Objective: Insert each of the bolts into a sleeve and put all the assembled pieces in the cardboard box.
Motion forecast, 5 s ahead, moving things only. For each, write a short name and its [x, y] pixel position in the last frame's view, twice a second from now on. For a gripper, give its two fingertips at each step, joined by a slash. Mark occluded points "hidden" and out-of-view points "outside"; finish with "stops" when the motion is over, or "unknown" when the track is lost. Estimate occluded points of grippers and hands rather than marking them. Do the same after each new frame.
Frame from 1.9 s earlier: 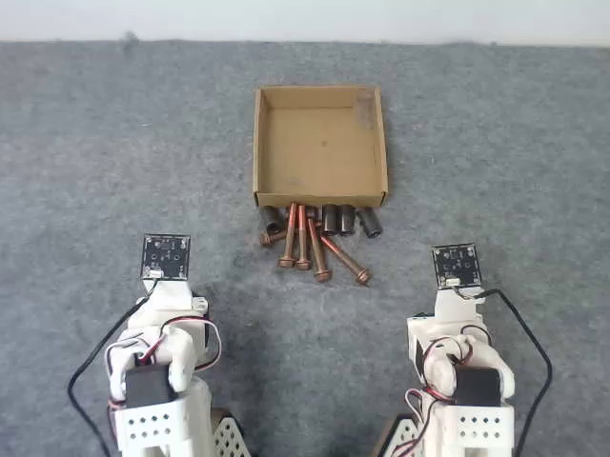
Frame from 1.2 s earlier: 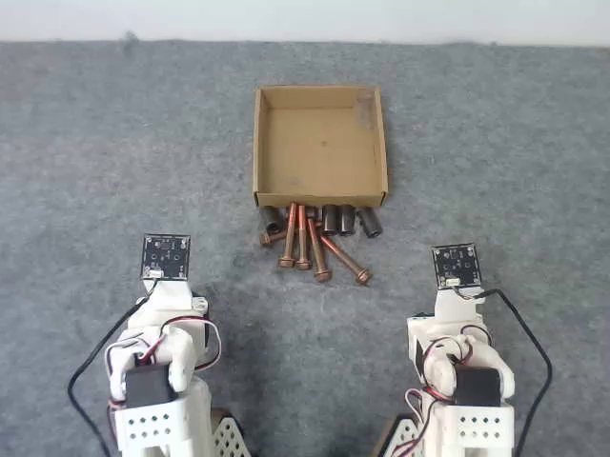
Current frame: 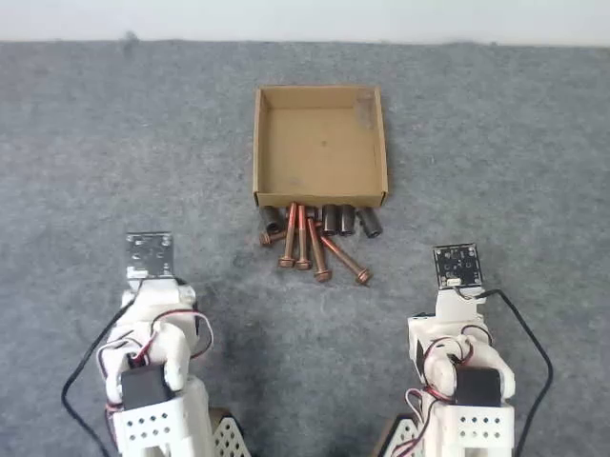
dark metal sleeve: [370, 222] [370, 222] [370, 222] [370, 222] [370, 222] [370, 222] hidden hidden [372, 221] [384, 238] hidden
left gripper: [168, 276]/[175, 276] [175, 251]/[183, 251] [180, 264]/[188, 265] stops
right gripper: [431, 315]/[438, 314] [428, 304]/[437, 304] [434, 248]/[443, 248] [402, 213]/[434, 206] [402, 205]/[425, 200] [383, 211]/[407, 205] [363, 216]/[386, 208] [363, 219]/[383, 212] [362, 221]/[380, 215] [374, 238]/[392, 232] [397, 260]/[416, 255]

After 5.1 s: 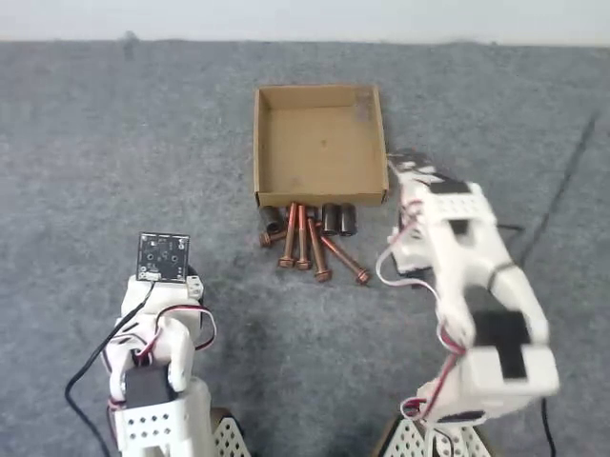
dark metal sleeve: hidden [444, 288] [459, 288] [468, 288] stops
copper flange bolt: [347, 261] [347, 261] [347, 261] [347, 261] hidden hidden hidden hidden hidden hidden [261, 223]
left gripper: [180, 264]/[188, 265] [174, 249]/[182, 250] [189, 220]/[200, 223] [278, 245]/[288, 257] [315, 258]/[314, 277] [332, 253]/[328, 277] [348, 252]/[342, 273] [351, 259]/[348, 270] [349, 248]/[352, 258] [309, 234]/[316, 241] [259, 223]/[269, 226]
right gripper: [407, 266]/[425, 262] [435, 284]/[452, 283] [451, 284]/[468, 285] [460, 284]/[477, 285] stops

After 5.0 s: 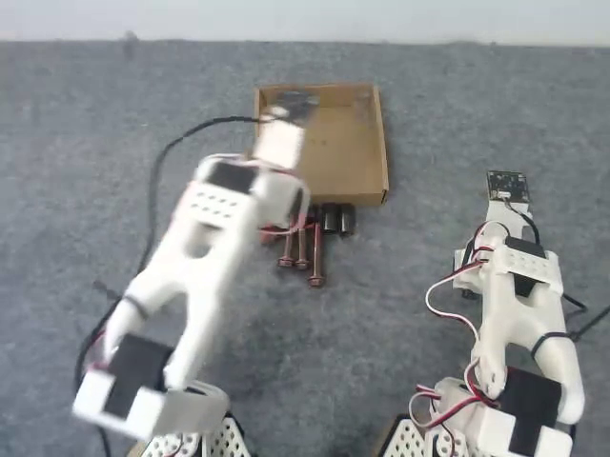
dark metal sleeve: [469, 288] [471, 277] [404, 193] [376, 192] [348, 190] [325, 195] [338, 228] [338, 228] [336, 230] [328, 234] [328, 234]
copper flange bolt: [269, 221] [155, 260] [154, 259] [154, 256] [154, 254] [154, 251] [155, 240] [196, 149] [279, 145] [306, 167] [316, 184]
left gripper: [267, 220]/[276, 224] [151, 259]/[161, 256] [150, 258]/[160, 255] [150, 255]/[160, 252] [150, 252]/[160, 249] [150, 249]/[160, 247] [150, 234]/[160, 231] [190, 142]/[203, 139] [271, 136]/[286, 137] [300, 160]/[313, 162] [310, 178]/[323, 181]
right gripper: [461, 284]/[478, 286] [462, 273]/[479, 275] [397, 191]/[414, 187] [368, 190]/[386, 184] [338, 188]/[358, 181] [315, 193]/[335, 186] [328, 227]/[350, 219] [328, 228]/[350, 220] [326, 228]/[348, 221] [318, 232]/[339, 224] [318, 232]/[339, 224]

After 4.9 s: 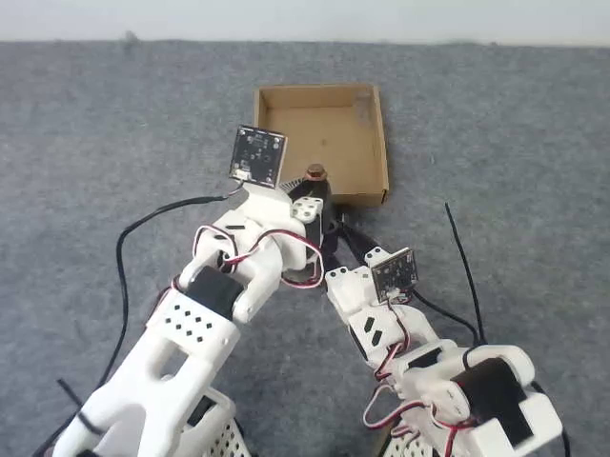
dark metal sleeve: [328, 234] [328, 234] [330, 235] [330, 235] [330, 235] [331, 234] [335, 230] hidden [337, 232] [347, 231] [357, 159]
copper flange bolt: [315, 185] [318, 182] [323, 187] [324, 208] [324, 222] [328, 223] [335, 223] [336, 230] [337, 229] [347, 227] [357, 155]
left gripper: [310, 179]/[323, 182] [312, 176]/[325, 179] [317, 181]/[331, 184] [317, 204]/[331, 208] [317, 219]/[331, 223] [317, 219]/[331, 224] [319, 216]/[333, 224] [320, 215]/[345, 221] [267, 204]/[293, 205] [191, 231]/[214, 228] [181, 231]/[205, 227]
right gripper: [318, 232]/[339, 224] [318, 232]/[339, 224] [320, 233]/[340, 225] [320, 234]/[340, 226] [320, 234]/[340, 227] [322, 233]/[342, 225] [325, 230]/[346, 223] [326, 231]/[347, 224] [328, 231]/[349, 223] [337, 228]/[360, 219] [346, 155]/[370, 149]

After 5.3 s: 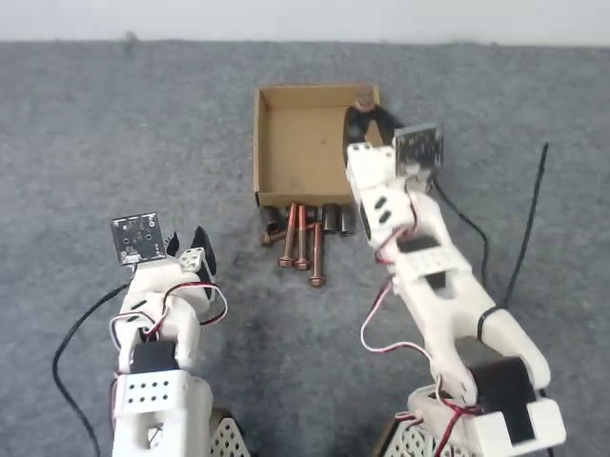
dark metal sleeve: [363, 116] [352, 109] hidden hidden hidden [312, 174] stops
copper flange bolt: [363, 111] [353, 107] [351, 127] [345, 145] [332, 158] [319, 170] [312, 176] stops
dark metal sleeve: [347, 219] [347, 219] [347, 219] [347, 219] [347, 219] [347, 219] hidden hidden hidden [348, 228] [356, 237]
right gripper: [352, 110]/[376, 107] [341, 104]/[362, 100] [341, 127]/[359, 121] [344, 148]/[363, 142] [346, 163]/[367, 157] [349, 179]/[371, 173] [344, 197]/[367, 191] [335, 218]/[358, 211] [335, 222]/[357, 216] [338, 225]/[357, 221] [347, 235]/[364, 231]

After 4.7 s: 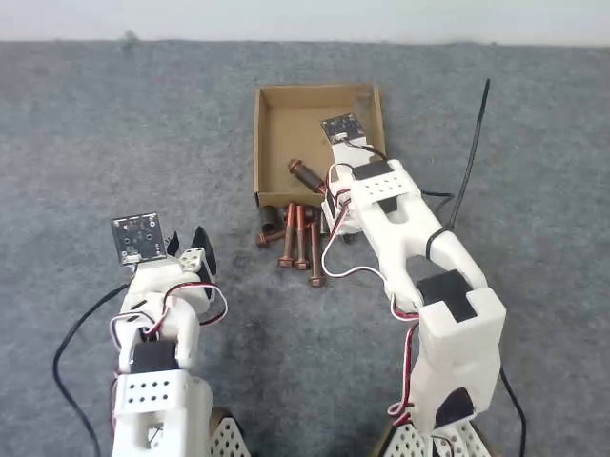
dark metal sleeve: [348, 228] [361, 243] [388, 288] [415, 291] stops
left gripper: [175, 231]/[199, 227] [175, 231]/[199, 227] [175, 231]/[199, 227] [212, 233]/[237, 233] [235, 237]/[259, 238] [258, 241]/[280, 243] [282, 246]/[303, 248] [277, 244]/[298, 246] [282, 241]/[297, 243] [272, 248]/[282, 252] [215, 252]/[222, 260]
right gripper: [339, 227]/[356, 223] [352, 241]/[370, 237] [378, 286]/[396, 282] [406, 288]/[423, 287] stops

